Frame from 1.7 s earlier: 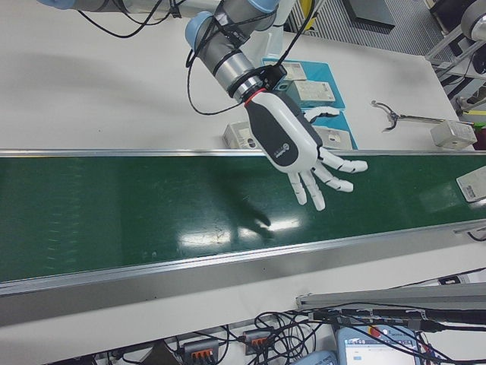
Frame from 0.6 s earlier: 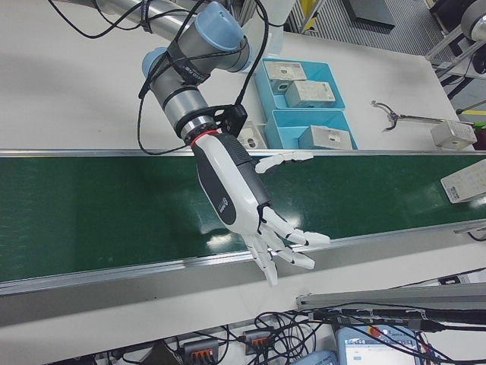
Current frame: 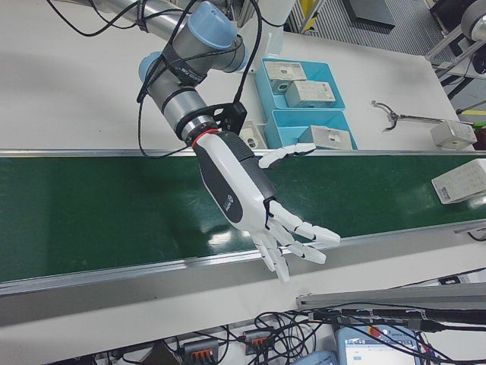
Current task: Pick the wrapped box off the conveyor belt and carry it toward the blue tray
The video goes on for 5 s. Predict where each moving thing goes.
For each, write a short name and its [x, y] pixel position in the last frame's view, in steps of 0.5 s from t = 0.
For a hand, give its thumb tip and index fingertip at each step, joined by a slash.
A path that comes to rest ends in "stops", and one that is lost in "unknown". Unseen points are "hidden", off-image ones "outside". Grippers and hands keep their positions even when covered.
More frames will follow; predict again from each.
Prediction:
wrapped white box: [467, 181] [460, 181] [453, 182] [446, 182] [438, 182] [429, 183] [420, 183] [410, 184] [400, 184] [391, 185] [381, 185]
white five-fingered robot hand: [314, 147]/[339, 240] [310, 148]/[333, 233] [305, 150]/[327, 227] [300, 140]/[322, 228] [294, 133]/[314, 223] [291, 130]/[308, 214] [294, 123]/[314, 206] [297, 116]/[319, 194] [299, 109]/[323, 184] [293, 110]/[313, 191] [287, 112]/[303, 198]

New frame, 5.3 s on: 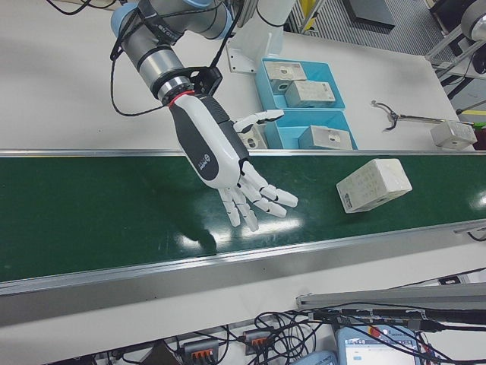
wrapped white box: [374, 186] [363, 186] [351, 187] [340, 187] [328, 186] [322, 182] [320, 173] [340, 130] [360, 88] [364, 70] [352, 73]
white five-fingered robot hand: [283, 113]/[296, 202] [293, 122]/[307, 206] [303, 132]/[319, 209] [313, 142]/[330, 213] [316, 144]/[332, 213] [321, 149]/[335, 204] [328, 146]/[340, 189] [345, 102]/[357, 148] [363, 58]/[374, 107] [365, 42]/[377, 88] [352, 52]/[367, 88]

